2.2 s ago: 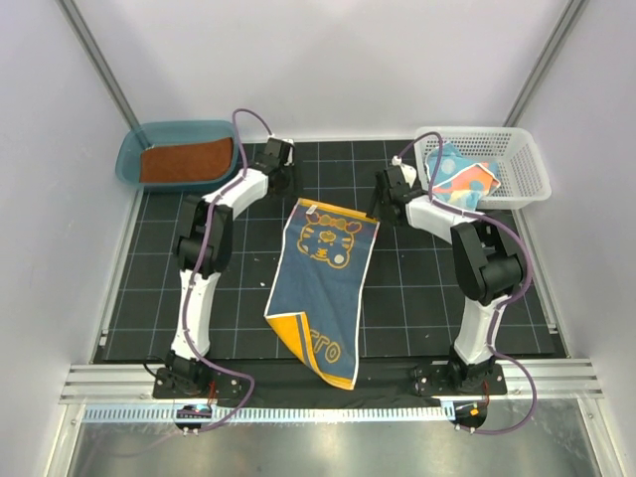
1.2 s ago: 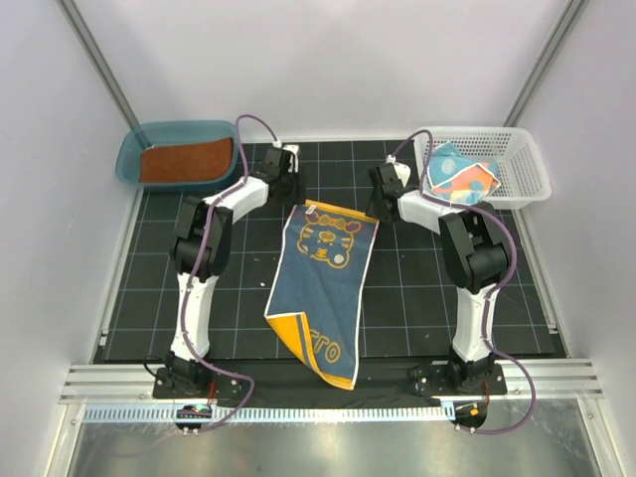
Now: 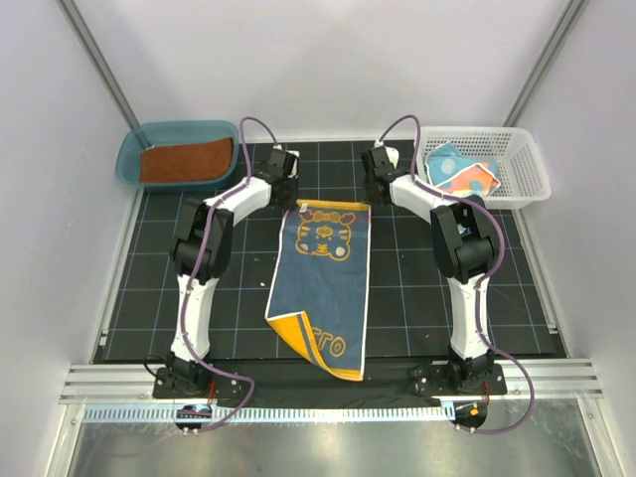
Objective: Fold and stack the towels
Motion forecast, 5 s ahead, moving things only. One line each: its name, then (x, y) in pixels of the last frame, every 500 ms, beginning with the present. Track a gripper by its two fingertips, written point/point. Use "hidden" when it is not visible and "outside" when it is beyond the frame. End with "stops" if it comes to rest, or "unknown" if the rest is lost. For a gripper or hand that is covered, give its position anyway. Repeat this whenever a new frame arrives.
blue and yellow tiger towel: (322, 281) (323, 254) (322, 244) stops
robot's left gripper: (291, 208)/(293, 208) (286, 187)/(286, 187) (273, 165)/(290, 165) (285, 202)/(298, 201) (298, 256)/(313, 258) (294, 266)/(309, 268) (289, 279)/(295, 281) (274, 292)/(280, 293) (294, 261)/(313, 263) (293, 269)/(307, 271) (293, 274)/(299, 275)
robot's right gripper: (368, 203)/(369, 203) (363, 173)/(364, 173) (355, 161)/(374, 163) (356, 198)/(360, 199) (349, 248)/(350, 248) (348, 245)/(348, 245) (350, 248)/(351, 248) stops

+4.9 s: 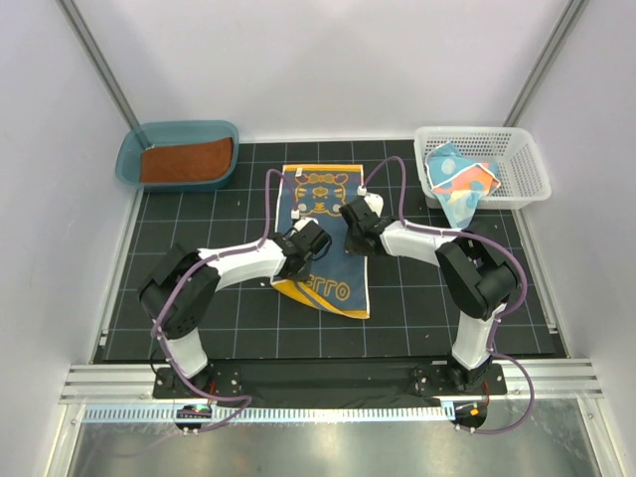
robot's left gripper: (293, 274)/(299, 275) (286, 282)/(290, 282) (269, 303)/(280, 303) (270, 244)/(287, 241) (272, 177)/(289, 175) (277, 168)/(294, 167) (278, 161)/(295, 161) (281, 168)/(294, 167) (284, 169)/(293, 168) (289, 169)/(292, 169) (290, 168)/(291, 168)
robot's right gripper: (351, 249)/(352, 249) (351, 249)/(352, 249) (354, 251)/(354, 251) (363, 230)/(366, 231) (371, 176)/(377, 178) (364, 170)/(371, 171) (361, 161)/(370, 163) (356, 166)/(364, 168) stops

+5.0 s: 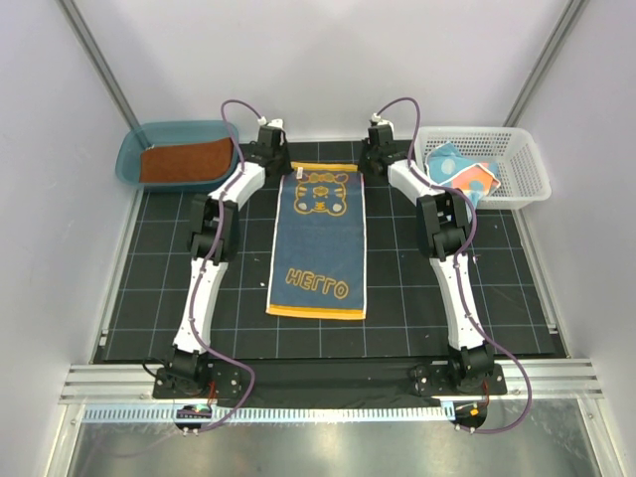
blue and yellow tiger towel: (319, 242) (318, 234) (318, 227) (318, 229) (318, 239) (318, 248) (318, 252) (317, 254) stops
robot's left gripper: (290, 168)/(291, 168) (288, 159)/(289, 159) (287, 147)/(287, 147) (283, 141)/(283, 141) (276, 183)/(276, 183) (280, 209)/(280, 209) (279, 217)/(279, 217) (277, 228)/(277, 228) (277, 236)/(277, 236) (274, 241)/(274, 241) (276, 251)/(276, 251)
robot's right gripper: (358, 167)/(359, 168) (358, 158)/(359, 159) (358, 148)/(359, 148) (361, 141)/(363, 141) (357, 180)/(358, 180) (364, 212)/(366, 212) (361, 224)/(363, 224) (360, 234)/(362, 234) (362, 241)/(364, 240) (361, 249)/(363, 248) (363, 255)/(365, 255)

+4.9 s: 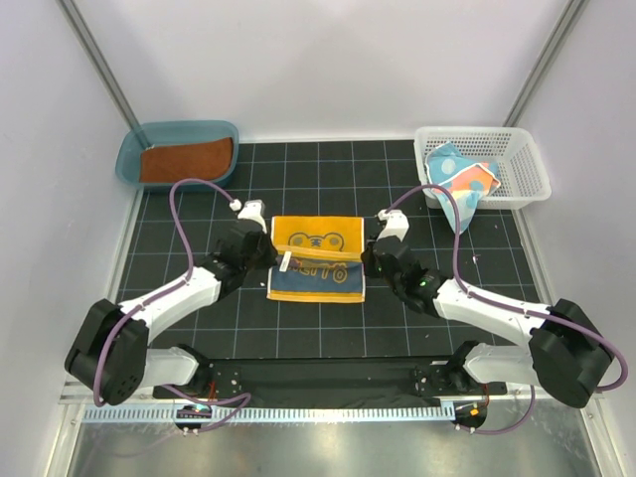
robot's left gripper: (275, 250)/(275, 250) (276, 259)/(276, 259) (275, 267)/(275, 267) (272, 272)/(276, 272) (276, 263)/(282, 263) (269, 283)/(281, 281) (269, 289)/(278, 288) (272, 288)/(274, 288) (271, 289)/(274, 289) (272, 288)/(272, 288) (270, 285)/(270, 285)
robot's right gripper: (363, 255)/(365, 255) (365, 260)/(366, 260) (363, 271)/(365, 271) (363, 278)/(368, 278) (360, 273)/(367, 273) (362, 281)/(373, 281) (362, 289)/(374, 289) (364, 293)/(373, 293) (366, 293)/(367, 293) stops

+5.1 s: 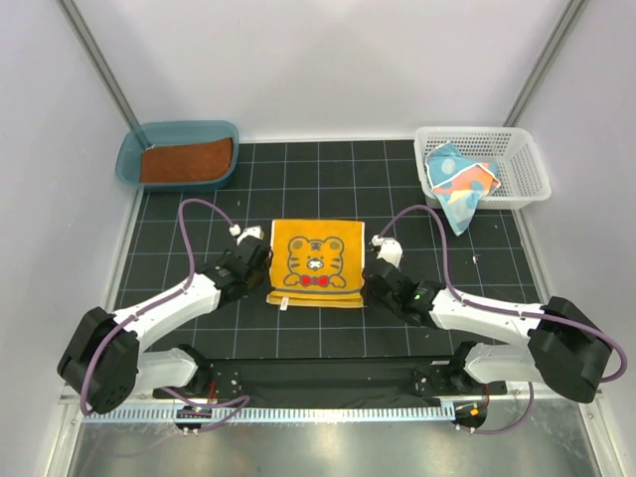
robot's left gripper: (269, 286)/(269, 286) (268, 296)/(269, 295) (277, 295)/(278, 294) (277, 303)/(282, 302) (278, 268)/(287, 267) (292, 231)/(298, 230) (290, 232)/(296, 231) (288, 231)/(294, 230) (284, 229)/(291, 227) (271, 225)/(280, 223) (269, 227)/(280, 225)
robot's right gripper: (362, 292)/(363, 292) (359, 302)/(364, 302) (364, 303)/(373, 303) (375, 303)/(384, 303) (359, 274)/(366, 274) (320, 237)/(321, 237) (319, 231)/(319, 231) (345, 229)/(345, 229) (360, 227)/(360, 227) (362, 220)/(363, 221) (365, 220)/(372, 223)

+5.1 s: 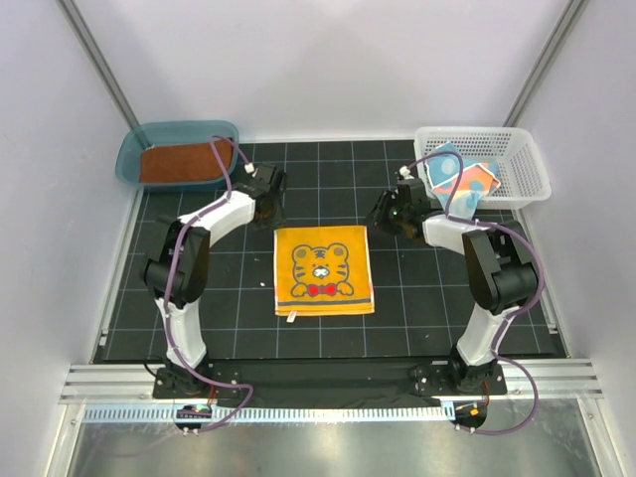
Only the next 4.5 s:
robot's left gripper: (269, 228)/(280, 226) (269, 232)/(280, 231) (271, 232)/(280, 230) (277, 227)/(281, 226) (281, 223)/(281, 223) (280, 211)/(280, 211) (276, 213)/(276, 213) (273, 233)/(273, 233) (272, 252)/(272, 252) (272, 260)/(272, 260)
robot's right gripper: (365, 222)/(372, 225) (361, 228)/(370, 230) (360, 227)/(368, 229) (361, 226)/(364, 226) (362, 224)/(364, 224) (364, 214)/(365, 215) (367, 216)/(368, 216) (366, 238)/(367, 238) (366, 254)/(367, 254) (368, 264)/(369, 264)

